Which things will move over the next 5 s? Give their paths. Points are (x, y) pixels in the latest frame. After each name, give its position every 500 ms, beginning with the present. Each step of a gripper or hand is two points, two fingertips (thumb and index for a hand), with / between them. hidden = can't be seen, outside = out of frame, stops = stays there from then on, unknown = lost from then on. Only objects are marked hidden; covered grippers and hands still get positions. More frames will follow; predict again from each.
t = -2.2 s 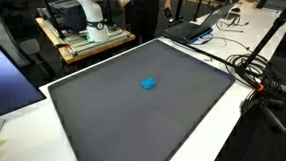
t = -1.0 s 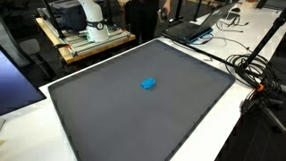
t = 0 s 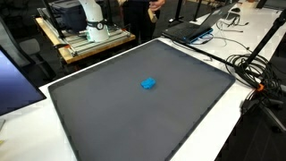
wooden roller: (151, 12) (150, 11) (149, 10) (148, 9) (152, 13) (152, 17) (147, 22) (147, 30) (149, 47) (150, 62) (149, 67)
hand on the left: (123, 2)/(120, 5) (123, 2)/(120, 5) (124, 3)/(121, 5) (124, 3)/(121, 5) (126, 3)/(123, 6) (129, 4)/(125, 8) (128, 5)/(125, 9) (126, 6)/(122, 9) (128, 6)/(125, 10) (130, 5)/(126, 9) outside
hand on the right: (151, 4)/(150, 8) (149, 3)/(149, 7) (148, 2)/(149, 6) (148, 2)/(150, 6) (160, 9)/(161, 13) (168, 12)/(169, 16) (165, 9)/(165, 14) (161, 8)/(161, 12) (163, 7)/(164, 11) (165, 7)/(166, 11) (166, 7)/(166, 11)
gripper: outside outside outside outside outside outside outside (140, 7)/(147, 4) (143, 26)/(152, 24) (146, 43)/(156, 41) (142, 52)/(152, 51)

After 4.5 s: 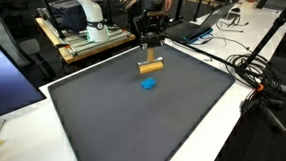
wooden roller: (151, 63) (149, 68) (148, 71) (149, 71) (149, 73) (149, 75) stops
gripper: (146, 44)/(156, 42) (142, 53)/(152, 52) (144, 54)/(154, 53) (144, 54)/(154, 53) (144, 57)/(154, 56) (145, 59)/(154, 59) stops

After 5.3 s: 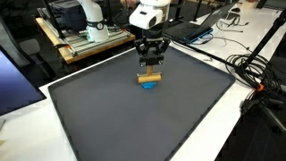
wooden roller: (150, 76) (150, 77) (151, 78) (152, 84) (153, 87) (155, 84) (156, 71) (152, 62) (154, 65) (153, 78) (152, 81)
hand on the left: (134, 5)/(128, 8) (135, 6)/(127, 9) (135, 7)/(127, 9) (134, 8)/(126, 10) (131, 7)/(126, 11) (130, 6)/(126, 11) outside (129, 6)/(125, 10) stops
gripper: (145, 61)/(155, 61) (146, 62)/(155, 62) (146, 63)/(156, 63) (147, 66)/(157, 65) (148, 72)/(158, 72) (151, 70)/(161, 69) (153, 51)/(161, 48) (151, 44)/(157, 40) (154, 47)/(158, 42) (154, 61)/(155, 56) (153, 66)/(152, 60)

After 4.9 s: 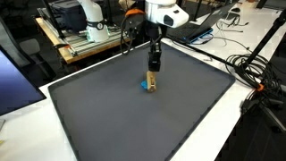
wooden roller: (151, 81) (152, 81) (151, 81) (151, 81) (150, 81) (148, 81) (147, 81) (146, 81) stops
gripper: (153, 66)/(152, 59) (153, 66)/(152, 60) (152, 66)/(151, 60) (152, 67)/(151, 60) (151, 67)/(149, 60) (149, 66)/(148, 60) stops

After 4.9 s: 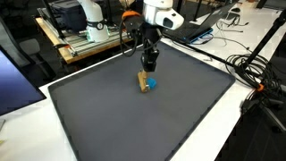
wooden roller: (144, 80) (147, 79) (151, 78) (154, 74) (157, 70) (159, 66) (156, 56) (158, 57) (156, 61) (157, 67) (157, 68)
gripper: (148, 66)/(146, 60) (151, 65)/(148, 60) (155, 64)/(152, 58) (164, 62)/(159, 57) (169, 60)/(166, 54) (163, 50)/(161, 45) (156, 35)/(157, 31) (159, 34)/(165, 30) (153, 41)/(162, 38) (153, 48)/(161, 46) (154, 50)/(163, 47)

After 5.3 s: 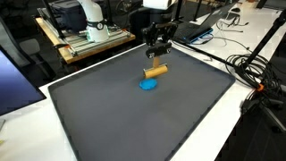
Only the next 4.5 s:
wooden roller: (156, 68) (153, 77) (150, 79) stops
gripper: (152, 52)/(161, 50) (148, 60)/(158, 60) (145, 62)/(155, 62) (145, 63)/(155, 63) (146, 63)/(155, 63) stops

